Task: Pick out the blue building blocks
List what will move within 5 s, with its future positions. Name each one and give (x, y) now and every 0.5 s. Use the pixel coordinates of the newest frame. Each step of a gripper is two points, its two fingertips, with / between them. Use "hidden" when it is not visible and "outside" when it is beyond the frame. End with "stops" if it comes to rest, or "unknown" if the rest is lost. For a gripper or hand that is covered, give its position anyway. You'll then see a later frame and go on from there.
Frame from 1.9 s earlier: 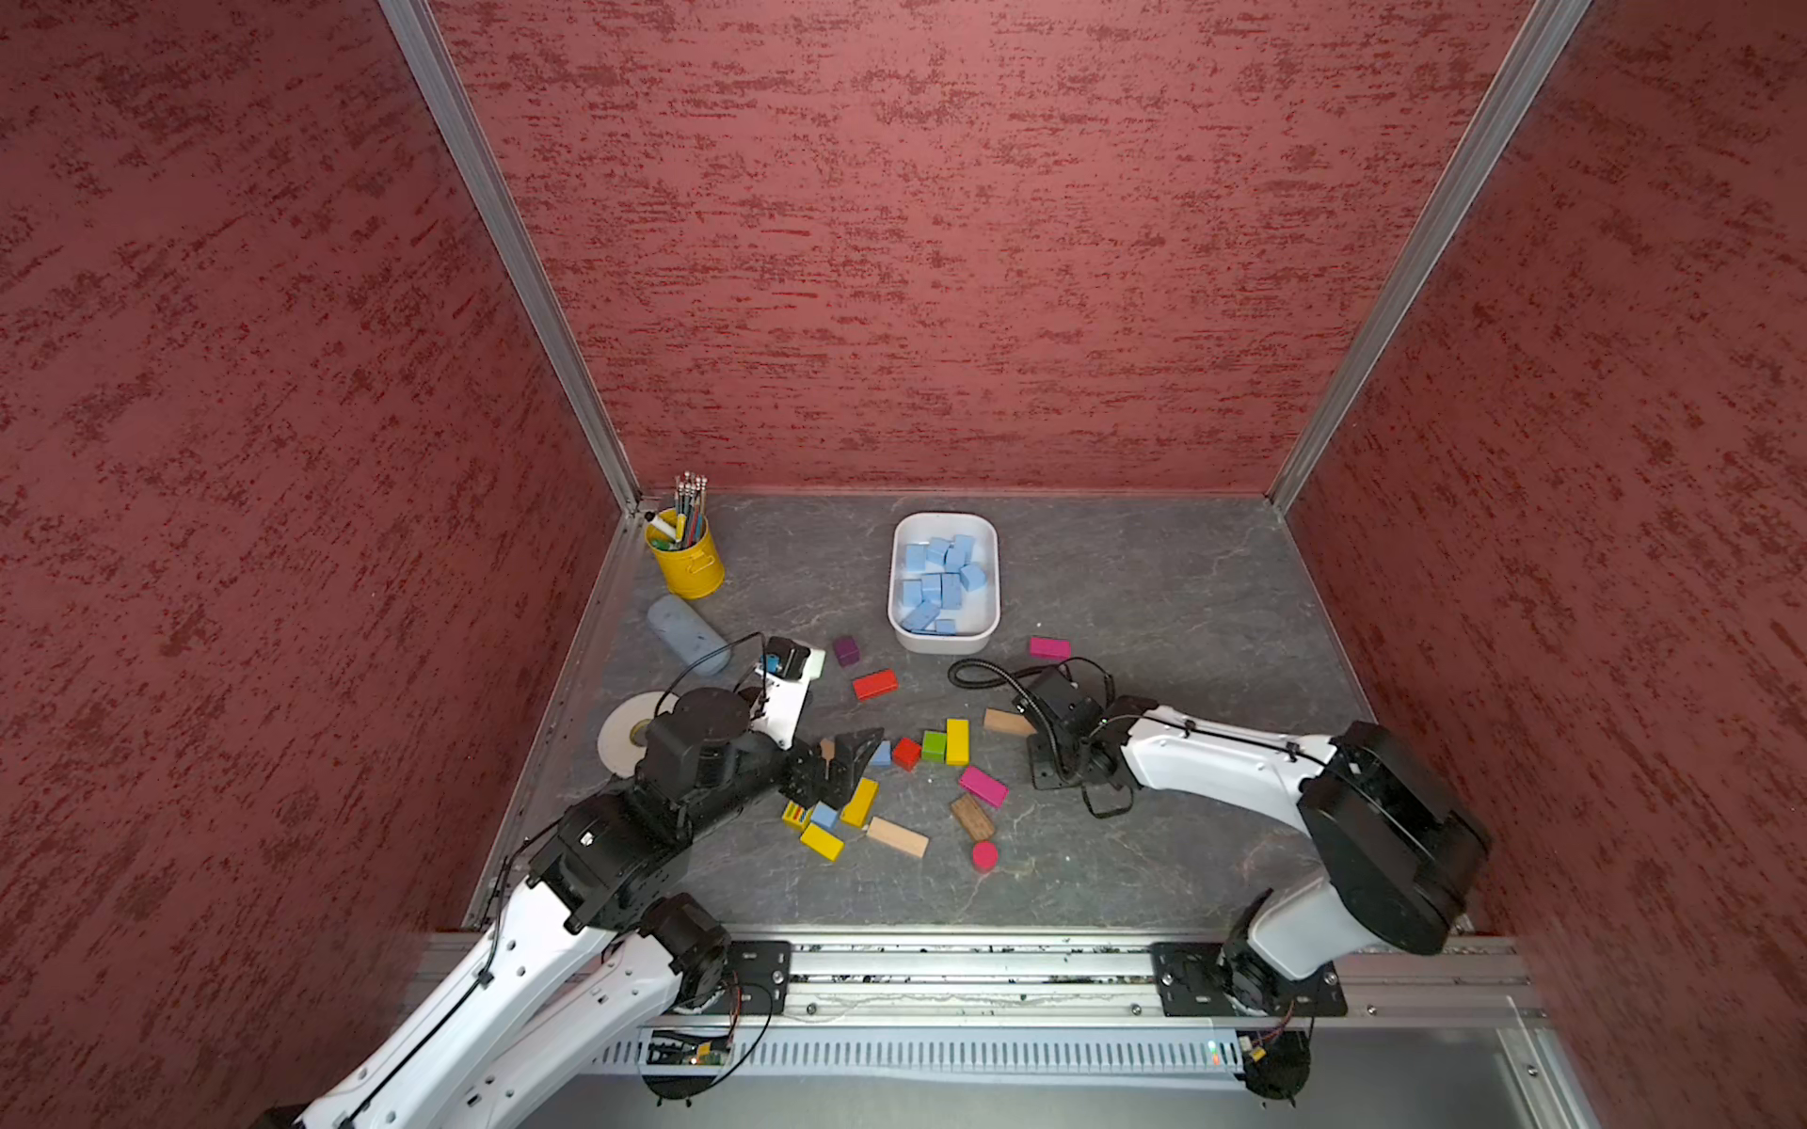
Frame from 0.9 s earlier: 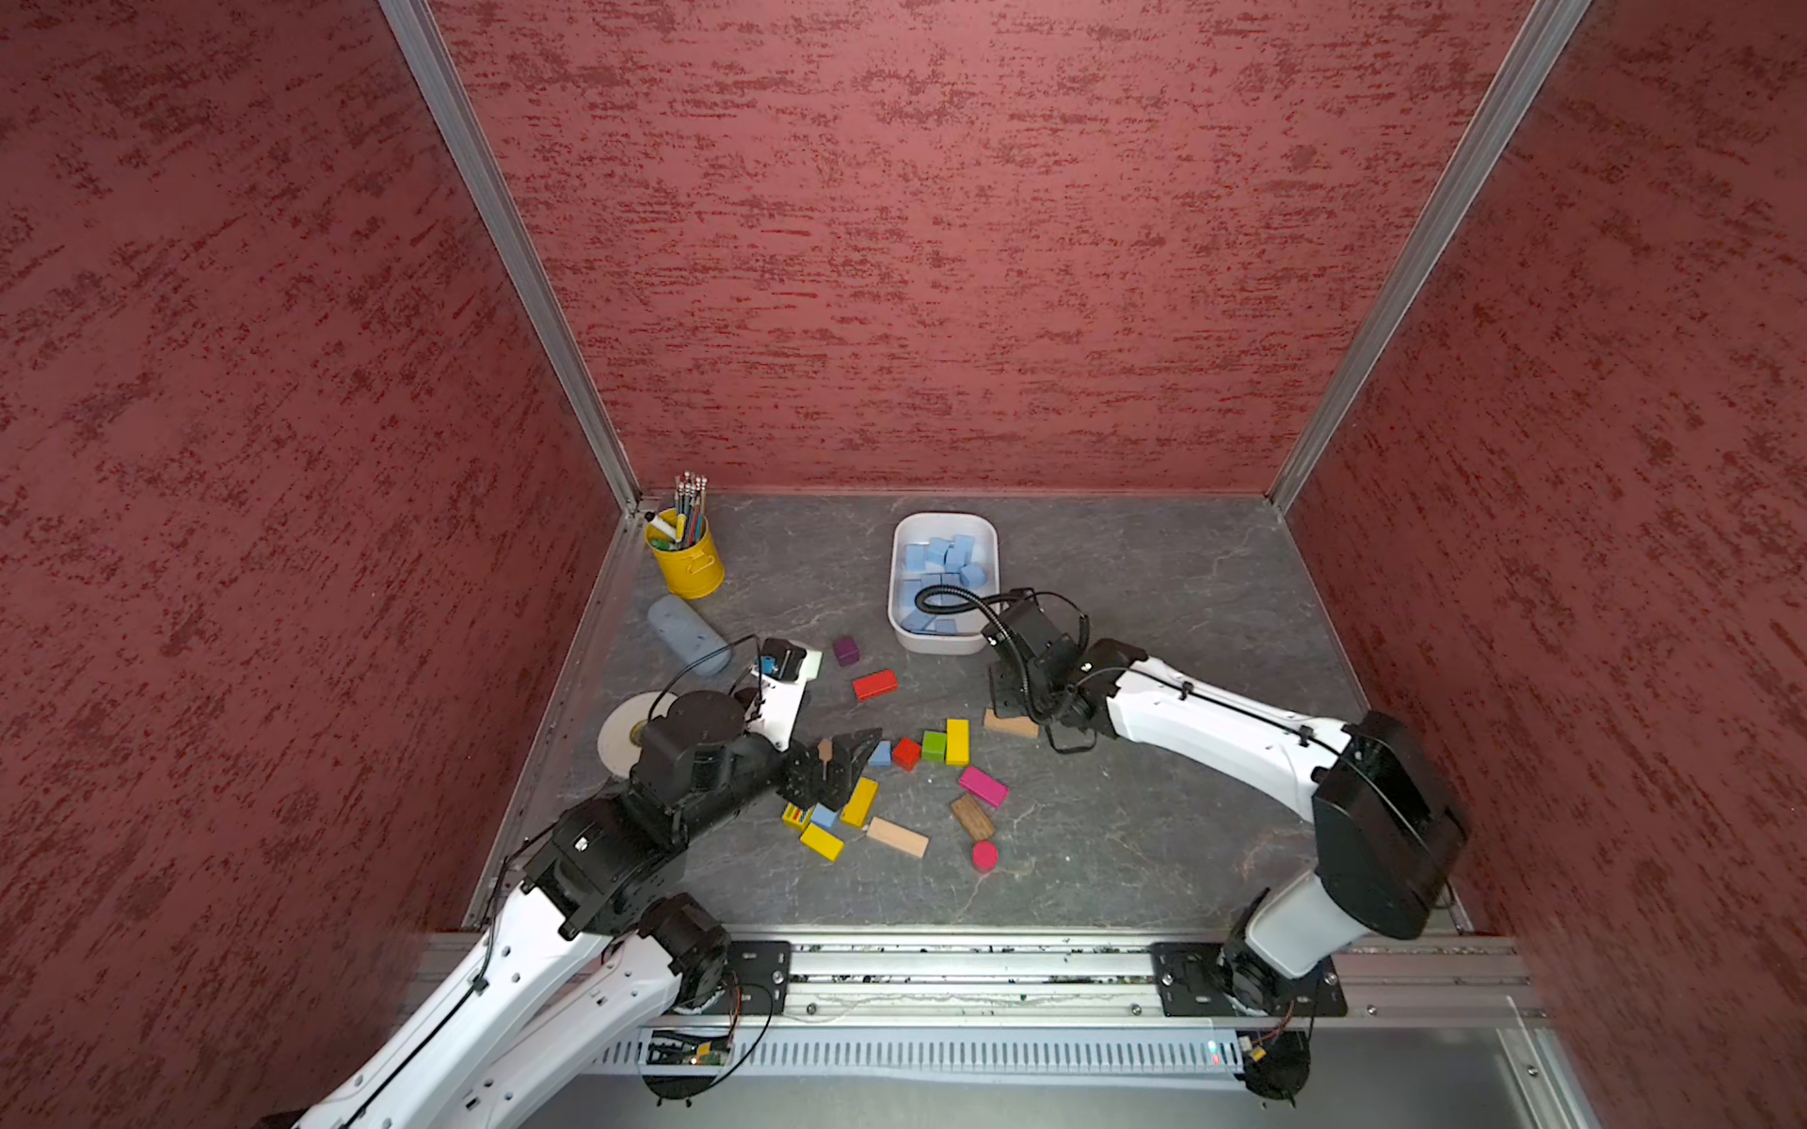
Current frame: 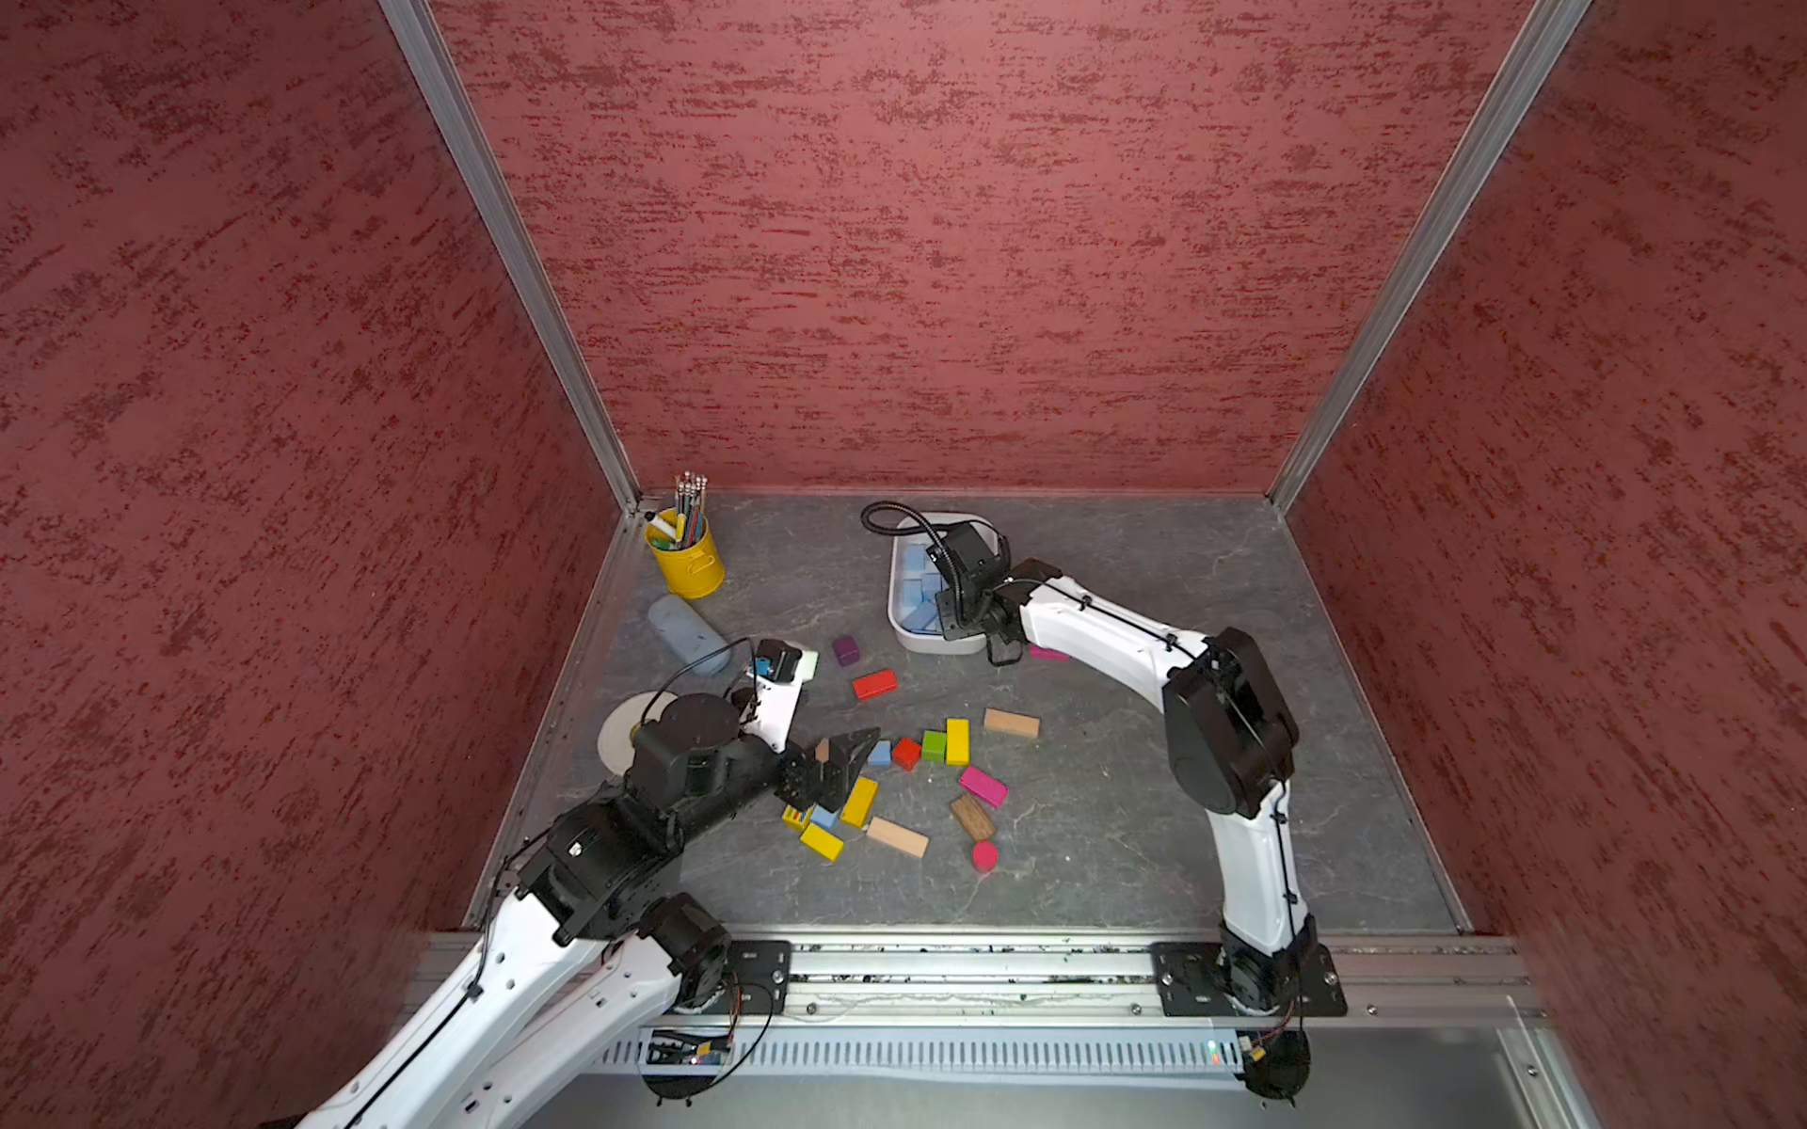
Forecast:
robot's left gripper: (812, 697)/(878, 734) (812, 696)/(878, 734) (811, 696)/(877, 733) (814, 705)/(883, 727) (826, 740)/(896, 752) (842, 743)/(904, 760) (850, 752)/(902, 774) (863, 751)/(902, 769) (872, 746)/(903, 759) (873, 741)/(903, 752) (880, 734)/(914, 743)
robot's right gripper: (960, 609)/(977, 605) (961, 613)/(981, 608) (953, 614)/(984, 607) (956, 601)/(997, 593) (991, 643)/(1041, 635) (1008, 656)/(1060, 650) stops

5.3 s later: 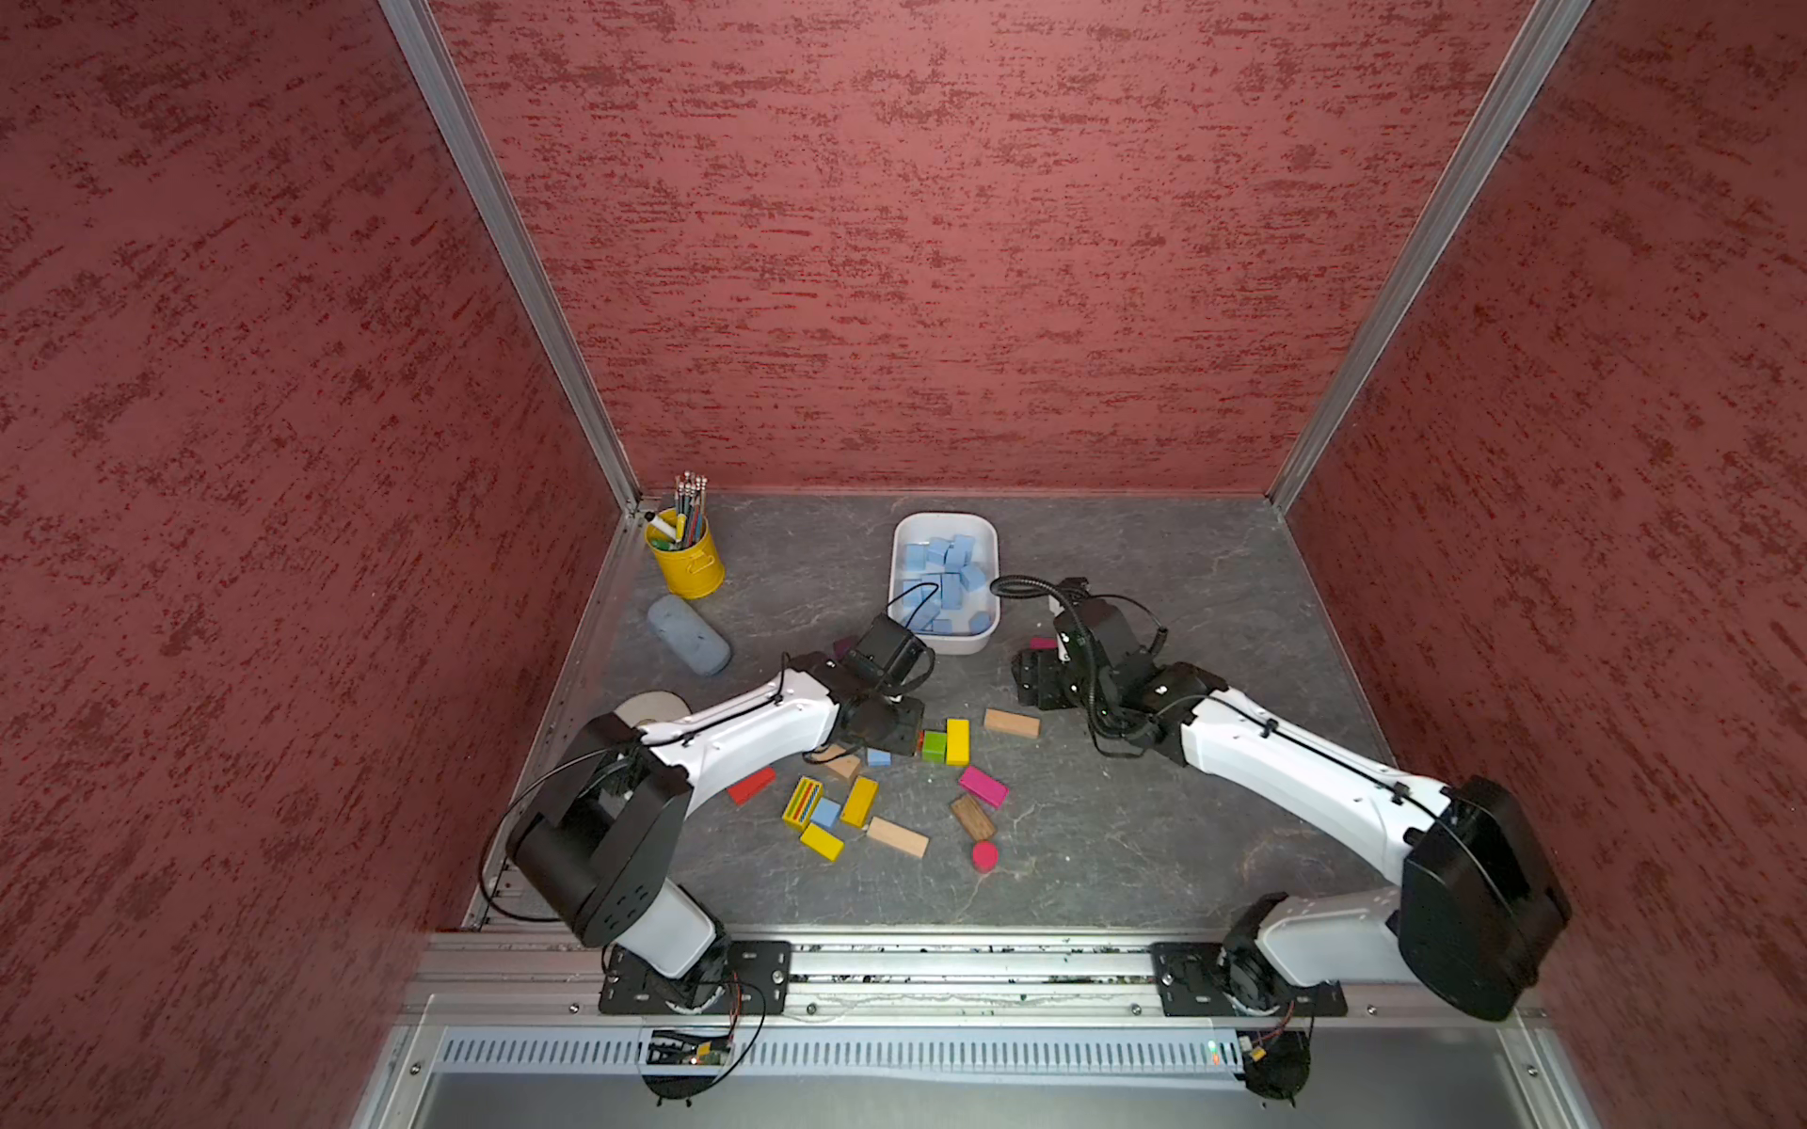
robot's left gripper: (878, 725)/(915, 734) (862, 737)/(900, 744) (861, 747)/(893, 751) (869, 751)/(892, 754) (871, 749)/(892, 752) (900, 664)/(920, 667) (941, 612)/(961, 614) (965, 590)/(984, 591) (962, 595)/(990, 597) (948, 593)/(989, 597) (904, 649)/(956, 662)

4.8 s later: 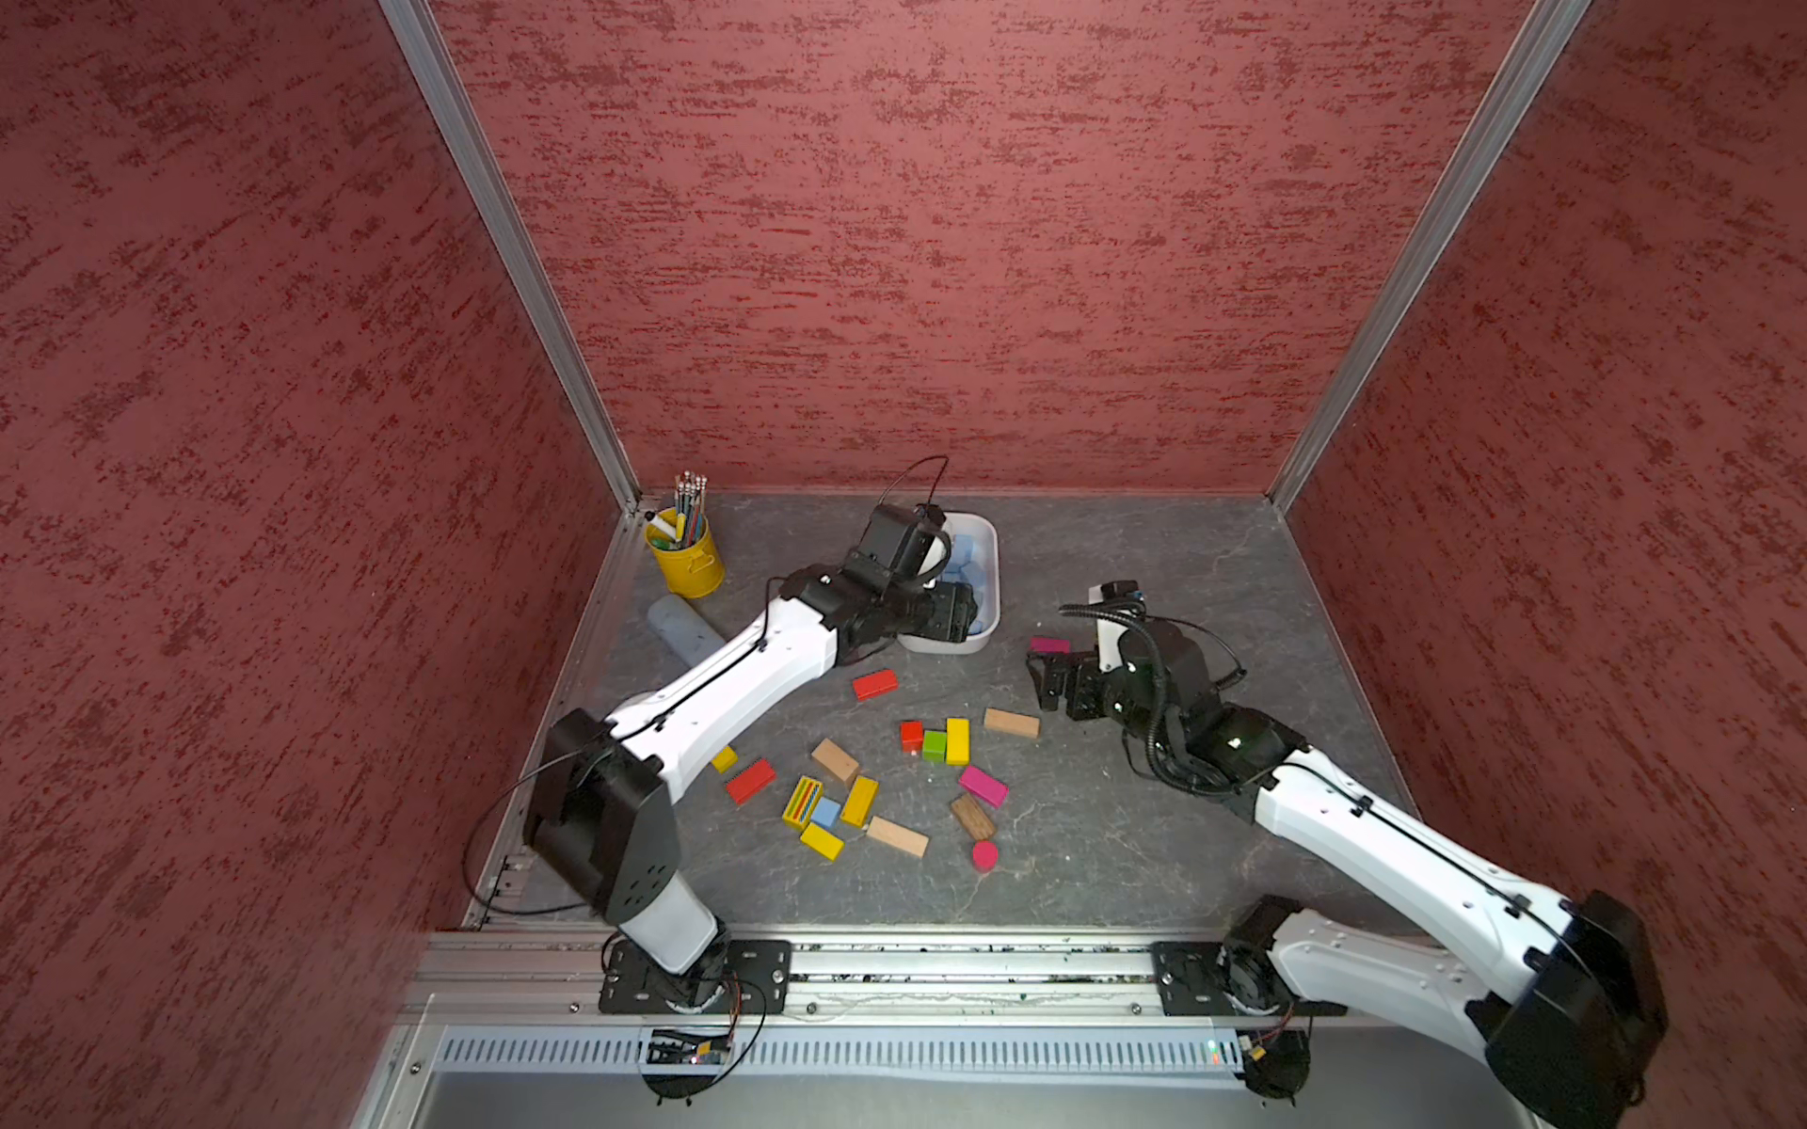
robot's left gripper: (926, 604)/(974, 612) (872, 726)/(930, 744) (840, 801)/(901, 814) (820, 815)/(880, 818) (809, 808)/(861, 806) (803, 815)/(844, 812) (808, 811)/(838, 808) (814, 811)/(839, 808) (821, 792)/(842, 790) (888, 656)/(909, 654) (954, 592)/(973, 590)

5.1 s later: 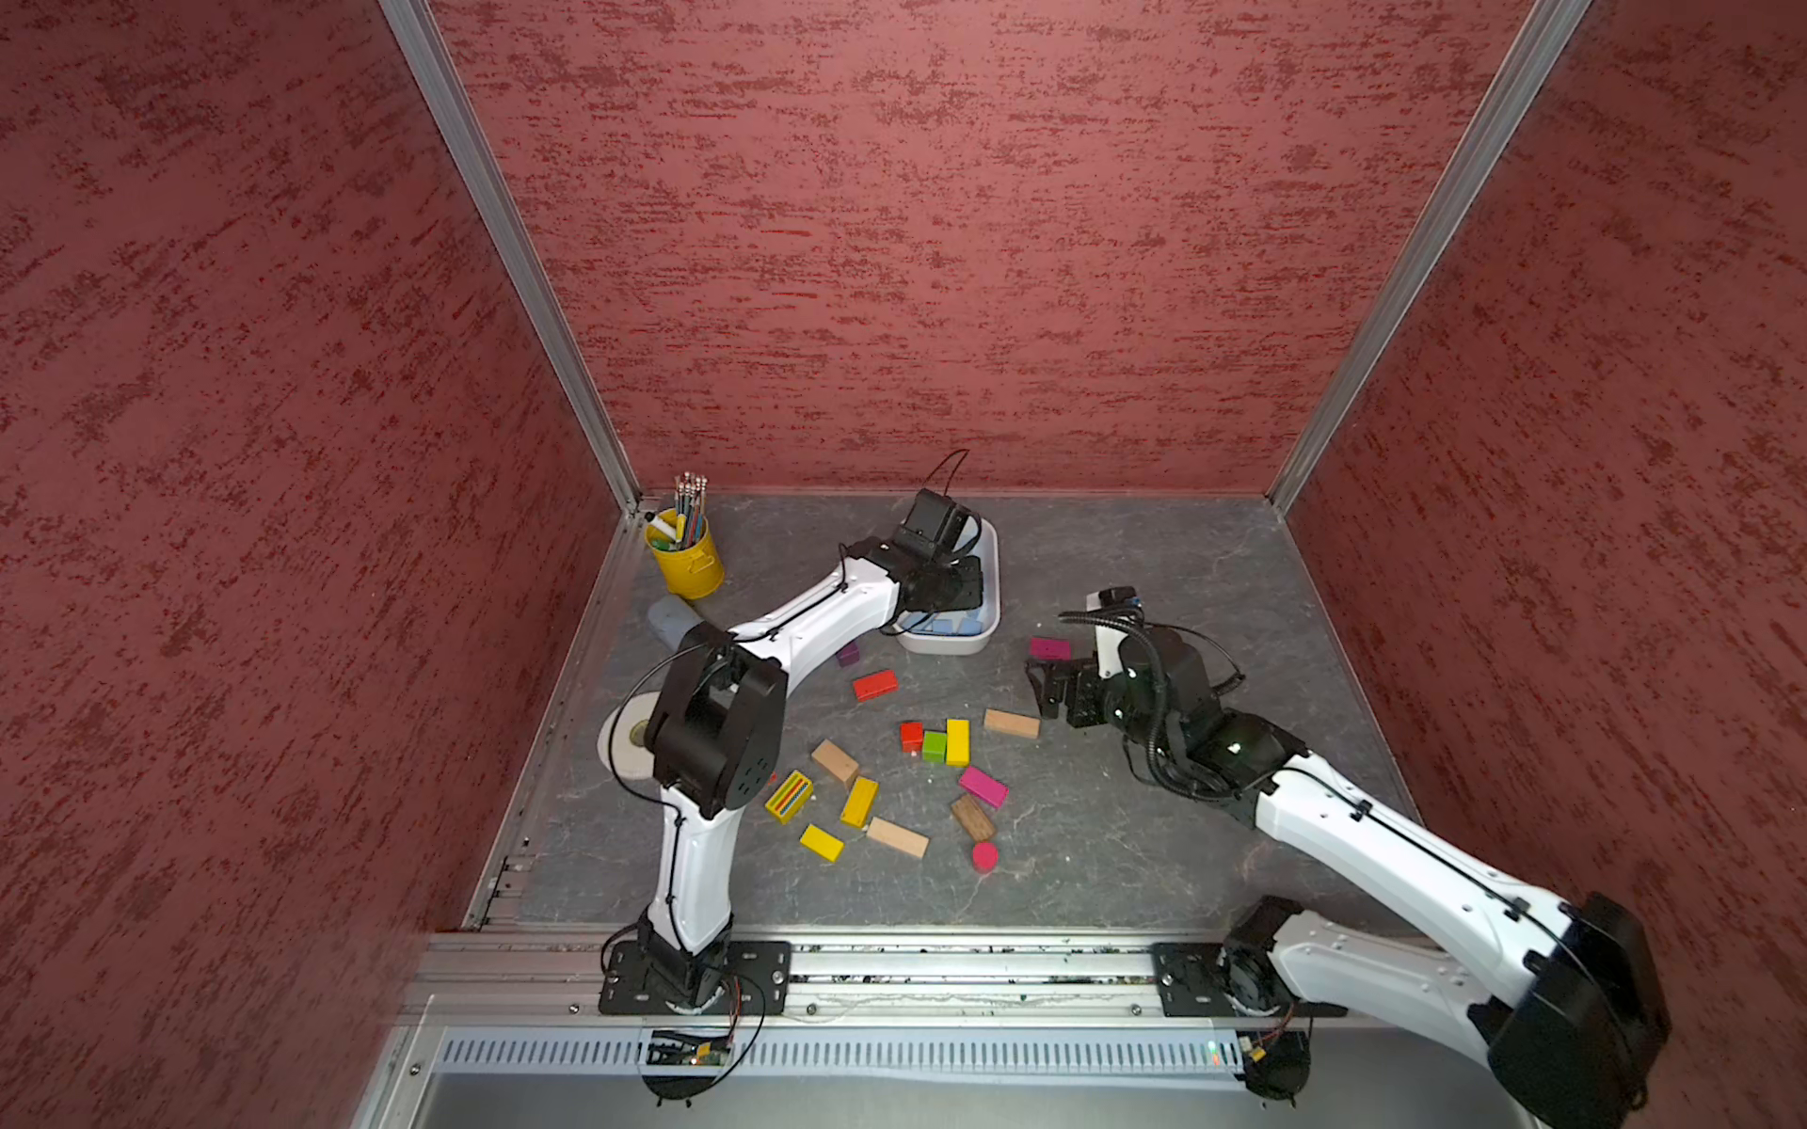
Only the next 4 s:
robot's left gripper: (960, 589)/(979, 588) (978, 584)/(996, 583) (965, 592)/(1002, 590) (941, 569)/(994, 570) (820, 612)/(892, 618) (692, 654)/(765, 638) (676, 664)/(743, 646) (706, 628)/(771, 623) (707, 624)/(773, 620)
robot's right gripper: (1028, 665)/(1092, 658) (1036, 667)/(1101, 660) (1039, 668)/(1105, 661) (1044, 673)/(1110, 667) (1088, 653)/(1161, 658) (1155, 631)/(1231, 646) (1182, 630)/(1256, 646) stops

